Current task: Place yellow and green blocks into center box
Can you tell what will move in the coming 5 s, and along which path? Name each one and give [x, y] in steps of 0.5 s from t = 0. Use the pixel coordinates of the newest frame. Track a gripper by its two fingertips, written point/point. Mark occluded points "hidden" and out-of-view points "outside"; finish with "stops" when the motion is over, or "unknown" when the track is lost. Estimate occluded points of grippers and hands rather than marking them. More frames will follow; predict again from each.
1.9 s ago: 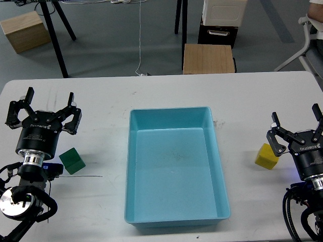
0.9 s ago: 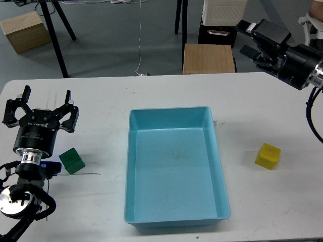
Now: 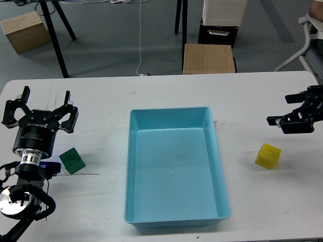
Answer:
yellow block: [268, 156] [268, 156] [268, 156] [268, 156] [240, 108] [204, 106] [173, 151] [173, 162] stops
robot's left gripper: [32, 88]/[70, 93] [32, 90]/[69, 95] [31, 92]/[68, 96] [31, 92]/[67, 96] [30, 92]/[67, 96] [25, 89]/[63, 93] [21, 88]/[59, 91] [20, 85]/[58, 89] outside/[29, 70] outside outside
robot's right gripper: [267, 114]/[284, 95] [270, 150]/[285, 131] [260, 164]/[272, 145] [262, 160]/[267, 150] [255, 107]/[256, 105] [195, 107]/[195, 105] [167, 155]/[167, 152] [172, 176]/[171, 148] [164, 127]/[172, 101] [111, 47]/[130, 41] outside

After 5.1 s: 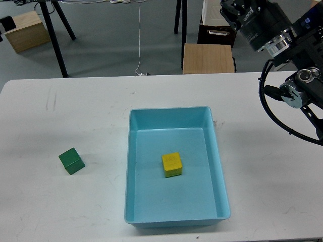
green block: [72, 161] [72, 161] [72, 161] [72, 161] [72, 161] [72, 158] [67, 103] [146, 109] [166, 134] [169, 150] [173, 153]
robot's left gripper: [7, 19]/outside [58, 113]/[37, 93] [66, 146]/[50, 122] [78, 156]/[63, 135] [78, 163]/[67, 148] [75, 158]/[73, 155] [69, 88]/[66, 85] [142, 103]/[141, 98] [169, 135]/[168, 129] [176, 152]/[174, 143] [178, 159]/[174, 139]
robot's right gripper: outside outside/[288, 17] outside/[318, 78] outside/[318, 88] outside/[318, 89] outside/[321, 86] outside outside outside outside outside

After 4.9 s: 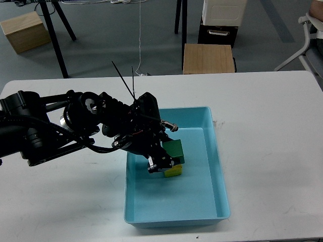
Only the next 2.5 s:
robot's left gripper: [179, 158]/[175, 140] [175, 158]/[168, 135] [182, 143]/[170, 117] [170, 64]/[159, 66] [56, 37]/[87, 62] [54, 85]/[90, 94]
robot's right gripper: outside outside outside [311, 30]/[294, 53] [279, 12]/[249, 39] [302, 74]/[263, 87]

